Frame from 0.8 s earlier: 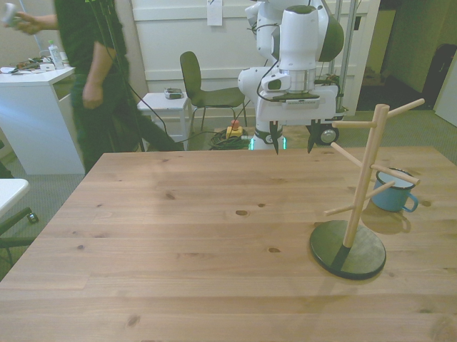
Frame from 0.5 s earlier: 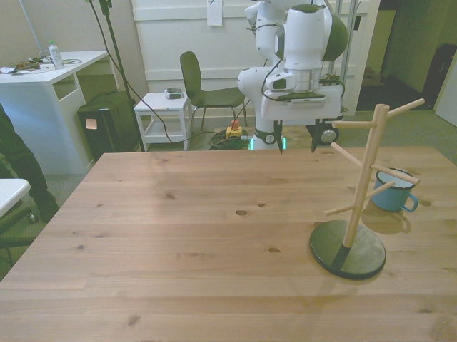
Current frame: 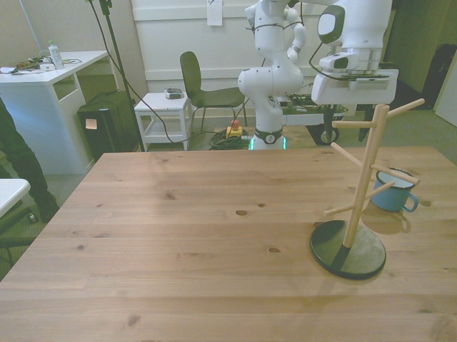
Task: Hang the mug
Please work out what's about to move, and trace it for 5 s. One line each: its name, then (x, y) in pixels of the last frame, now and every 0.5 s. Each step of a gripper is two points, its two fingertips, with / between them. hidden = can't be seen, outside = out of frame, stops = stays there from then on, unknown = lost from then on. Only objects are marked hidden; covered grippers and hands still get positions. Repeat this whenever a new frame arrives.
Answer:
blue mug: (393, 190) (393, 190) (393, 190) (393, 190) (393, 190) (393, 190) (393, 190) (381, 190) (368, 186) (367, 170) (367, 158)
robot gripper: (329, 142)/(361, 141) (359, 151)/(391, 151) (370, 161)/(400, 162) (380, 171)/(409, 172) (388, 180)/(415, 181) (390, 184)/(417, 186) (390, 185)/(411, 187) (385, 186)/(397, 187) (380, 184)/(383, 185) (379, 168)/(383, 168) (381, 154)/(385, 155)

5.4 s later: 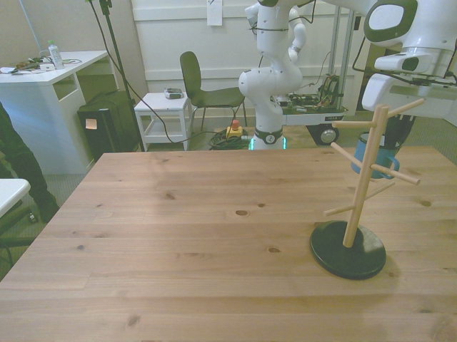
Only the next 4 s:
blue mug: (373, 155) (381, 141) (391, 106) (396, 89) (397, 90) (400, 89) (399, 90) (388, 94) (382, 98)
robot gripper: (388, 152)/(392, 152) (396, 134)/(400, 134) (405, 96)/(409, 97) (411, 79)/(415, 79) (411, 78)/(415, 79) (414, 77)/(418, 78) (413, 78)/(417, 79) (403, 82)/(407, 83) (395, 87)/(400, 87)

